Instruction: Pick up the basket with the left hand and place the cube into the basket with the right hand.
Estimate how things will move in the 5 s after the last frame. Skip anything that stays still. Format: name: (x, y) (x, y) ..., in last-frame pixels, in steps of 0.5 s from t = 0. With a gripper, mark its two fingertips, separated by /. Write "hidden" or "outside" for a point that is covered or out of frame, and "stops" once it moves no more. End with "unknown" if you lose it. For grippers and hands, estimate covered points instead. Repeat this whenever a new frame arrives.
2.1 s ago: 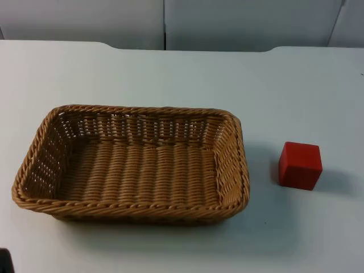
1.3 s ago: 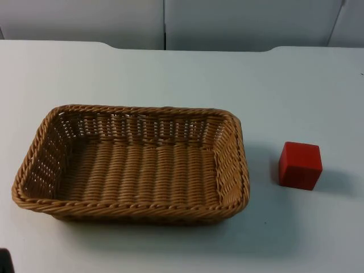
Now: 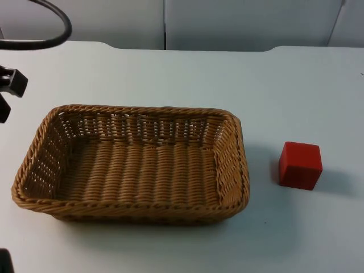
brown wicker basket: (134, 164) (134, 164) (134, 164) (134, 164) (134, 164) (133, 164) (133, 164) (140, 154) (135, 122) (149, 95) (151, 93)
robot's left gripper: (3, 122)/(3, 122) outside/(23, 116) (4, 144)/(32, 144) (31, 147)/(57, 148) (32, 154)/(57, 157) (34, 170)/(59, 172) (45, 163)/(54, 163) (65, 139)/(72, 138) (48, 119)/(55, 117) (66, 96)/(72, 93) (66, 97)/(72, 93)

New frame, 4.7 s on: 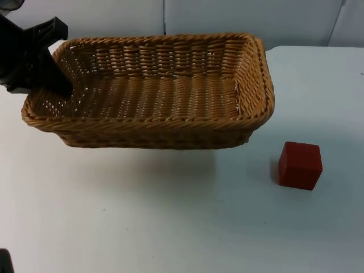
brown wicker basket: (152, 93) (151, 94) (151, 94) (150, 94) (149, 94) (147, 93) (145, 91) (144, 91) (143, 90) stops
robot's left gripper: (66, 96)/(72, 93) (66, 97)/(72, 93) (66, 97)/(72, 93) (66, 97)/(72, 93) (65, 95)/(71, 92) (63, 94)/(69, 91) (62, 93)/(68, 90) (61, 92)/(67, 89) (60, 91)/(66, 88) stops
robot's right gripper: outside outside outside outside outside outside outside outside (344, 80)/outside (326, 94)/(354, 103) (293, 123)/(330, 133)

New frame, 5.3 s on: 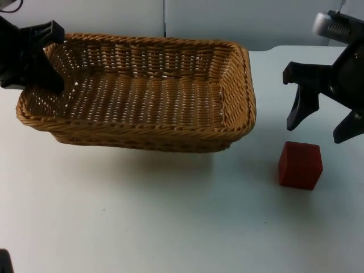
brown wicker basket: (139, 93) (139, 93) (139, 93) (139, 93) (139, 94) (138, 94) (138, 95) (139, 96) (140, 97) (140, 97) (138, 102)
red cube: (300, 165) (300, 165) (300, 165) (300, 165) (301, 146) (301, 113) (301, 80) (252, 27) (197, 70) (184, 78) (173, 105)
robot's right gripper: (293, 128)/(331, 139) (289, 148)/(326, 155) (286, 143)/(322, 150) (289, 141)/(326, 147) (278, 161)/(314, 168) (281, 162)/(310, 167) (285, 99)/(315, 100) outside/(260, 9) (170, 61)/(199, 70) (164, 66)/(192, 75) (160, 65)/(196, 77)

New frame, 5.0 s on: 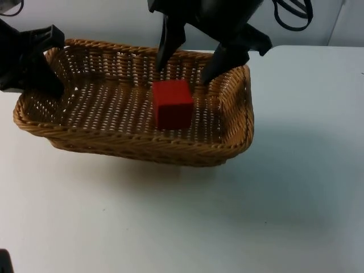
brown wicker basket: (138, 102) (138, 102) (137, 104) (134, 106) (131, 106) (129, 106) (127, 105) (133, 105) (140, 104) (152, 97) (184, 84)
red cube: (173, 105) (173, 105) (172, 106) (169, 110) (166, 111) (164, 111) (162, 112) (168, 113) (175, 112) (184, 109) (213, 106)
robot's left gripper: (57, 95)/(63, 93) (57, 95)/(63, 93) (56, 96)/(62, 94) (54, 97)/(60, 95) (51, 95)/(58, 93) (51, 94)/(57, 92) (48, 91)/(54, 89) (61, 90)/(67, 89) (61, 87)/(67, 86) (61, 83)/(67, 82) (98, 65)/(103, 63)
robot's right gripper: (160, 65)/(196, 77) outside outside outside stops

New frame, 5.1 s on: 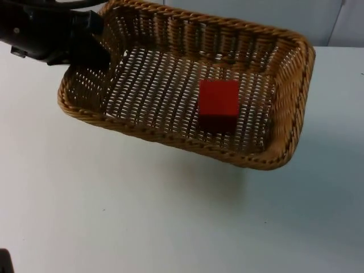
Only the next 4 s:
brown wicker basket: (191, 81) (179, 80) (166, 120) (169, 141) (171, 153) (171, 156) stops
red cube: (218, 106) (225, 121) (214, 158) (219, 170) (217, 174) stops
robot's left gripper: (106, 61)/(111, 60) (89, 67)/(94, 67) (86, 95)/(92, 94) (88, 112)/(95, 110) (80, 113)/(107, 104) (96, 21)/(122, 10) outside outside outside

